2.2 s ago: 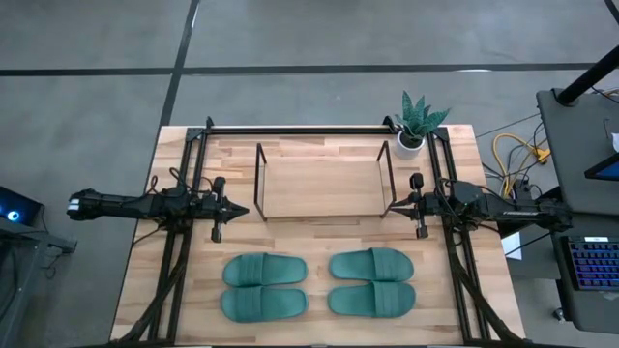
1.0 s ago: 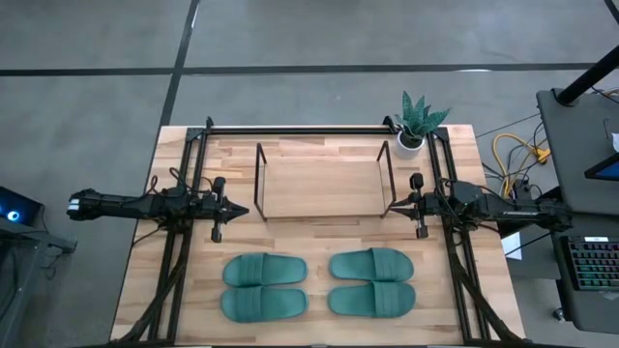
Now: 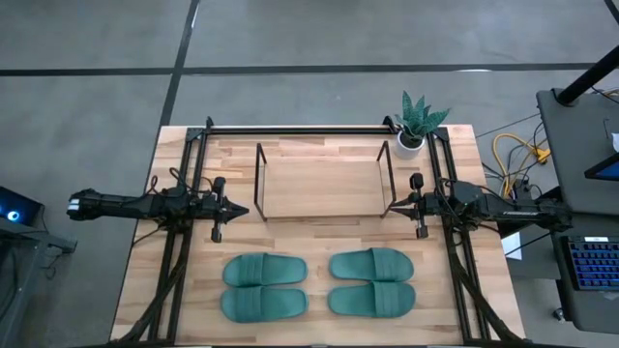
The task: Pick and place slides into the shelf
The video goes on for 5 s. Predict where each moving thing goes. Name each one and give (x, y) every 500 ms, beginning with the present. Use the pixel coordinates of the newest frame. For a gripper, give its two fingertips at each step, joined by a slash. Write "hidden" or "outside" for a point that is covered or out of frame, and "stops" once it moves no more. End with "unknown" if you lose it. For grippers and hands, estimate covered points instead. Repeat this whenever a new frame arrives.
robot's left gripper: (249, 212)/(249, 212) (249, 212)/(249, 212) (249, 211)/(249, 211) (248, 208)/(248, 208) (243, 212)/(243, 212) (250, 195)/(249, 208) (268, 202)/(267, 216) stops
robot's right gripper: (389, 208)/(388, 207) (389, 208)/(388, 207) (389, 208)/(388, 207) (389, 208)/(389, 206) (407, 206)/(406, 203) (408, 206)/(405, 194) (391, 206)/(387, 195) (378, 205)/(378, 198) (387, 238)/(390, 234) (397, 265)/(402, 261) (394, 267)/(400, 264)

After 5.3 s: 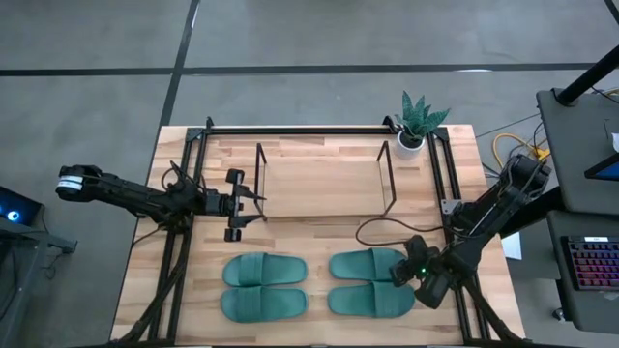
green slide sandal: (371, 265) (370, 265) (369, 265) (369, 265) (369, 265) (368, 264) (367, 264) (367, 265) (364, 264) (362, 261) (355, 241)
robot's right gripper: (393, 267)/(399, 264) (390, 265)/(395, 263) (394, 269)/(398, 267) (395, 266)/(398, 264) (394, 268)/(397, 266) (388, 265)/(391, 264) (387, 266)/(389, 264) (385, 268)/(388, 265) (384, 264)/(385, 262) (379, 257)/(379, 257) (371, 243)/(371, 243)

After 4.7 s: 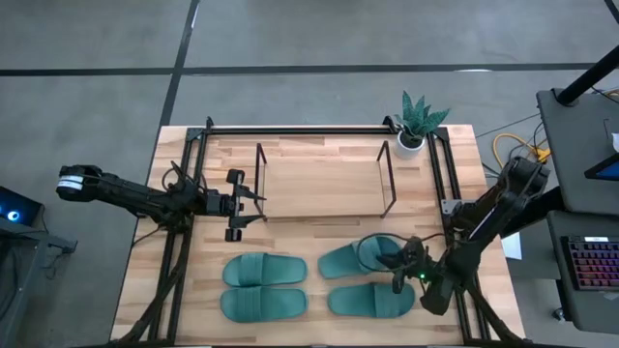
green slide sandal: (360, 257) (352, 230) (359, 212) (369, 193) (376, 179) (380, 173) (380, 174) (379, 175) (369, 154) (349, 137) (343, 146)
robot's left gripper: (266, 200)/(265, 214) (267, 201)/(267, 215) (291, 200)/(293, 210) (308, 185)/(311, 191) (321, 181)/(324, 183) (339, 179)/(339, 178) (338, 173)/(339, 172) (339, 172)/(339, 172) (335, 166)/(335, 167) (317, 156)/(318, 157) (313, 170)/(315, 172)
robot's right gripper: (377, 255)/(377, 255) (368, 237)/(368, 237) (374, 220)/(374, 220) (387, 201)/(387, 201) (400, 181)/(400, 181) (400, 182)/(400, 182) (398, 187)/(398, 187) (396, 191)/(396, 191) (397, 189)/(397, 188) (405, 174)/(406, 172) (406, 171)/(407, 170)

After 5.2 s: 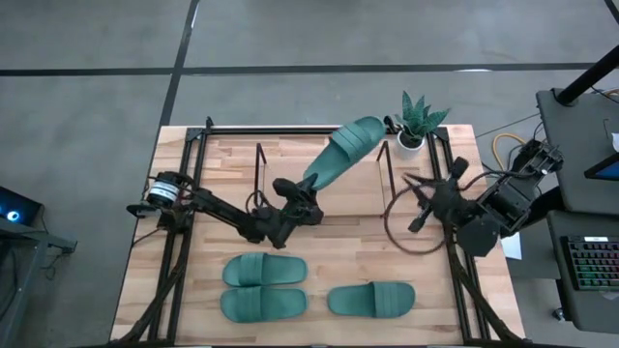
green slide sandal: (344, 152) (343, 165) (342, 177) (341, 181) (342, 184) (342, 187) (343, 188) (344, 187) (338, 201) (323, 214) (314, 215)
robot's left gripper: (315, 174)/(316, 175) (312, 176)/(313, 178) (309, 194)/(310, 196) (309, 201)/(310, 203) (310, 205)/(311, 207) (310, 206)/(311, 208) (309, 206)/(312, 212) (292, 205)/(300, 216) (284, 233)/(281, 253) (277, 238)/(271, 258) (276, 233)/(273, 253)
robot's right gripper: (402, 177)/(403, 176) (379, 203)/(379, 201) (377, 200)/(378, 191) (378, 188)/(378, 178) (378, 181)/(377, 170) (375, 177)/(377, 168) (373, 181)/(373, 179) (376, 178)/(377, 177) (361, 192)/(361, 190) (338, 193)/(339, 191) (333, 189)/(333, 188)

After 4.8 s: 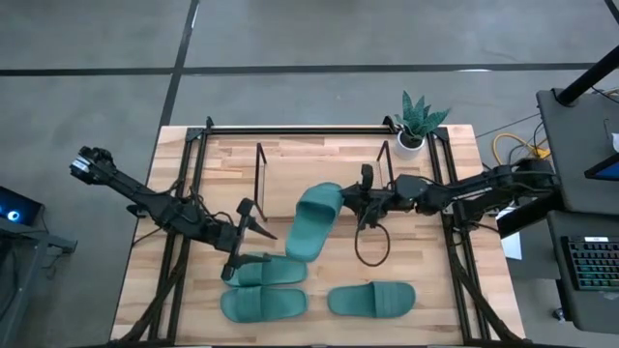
green slide sandal: (314, 221) (314, 205) (314, 199) (313, 199) (313, 198) (314, 200) (314, 200) (317, 193) (315, 193) (309, 190) (300, 183)
robot's left gripper: (276, 239)/(271, 258) (269, 231)/(272, 248) (278, 235)/(284, 248) (281, 232)/(285, 248) (288, 214)/(292, 230) (298, 208)/(300, 224) (300, 213)/(301, 219) (299, 211)/(300, 213) (298, 210)/(299, 213) (295, 208)/(296, 211) (291, 200)/(292, 202)
robot's right gripper: (331, 197)/(331, 195) (334, 184)/(334, 182) (335, 185)/(335, 183) (336, 182)/(336, 181) (336, 183)/(336, 181) (336, 185)/(336, 183) (336, 185)/(336, 182) (341, 170)/(342, 166) (342, 175)/(343, 170) (350, 163)/(355, 152) (350, 161)/(357, 152)

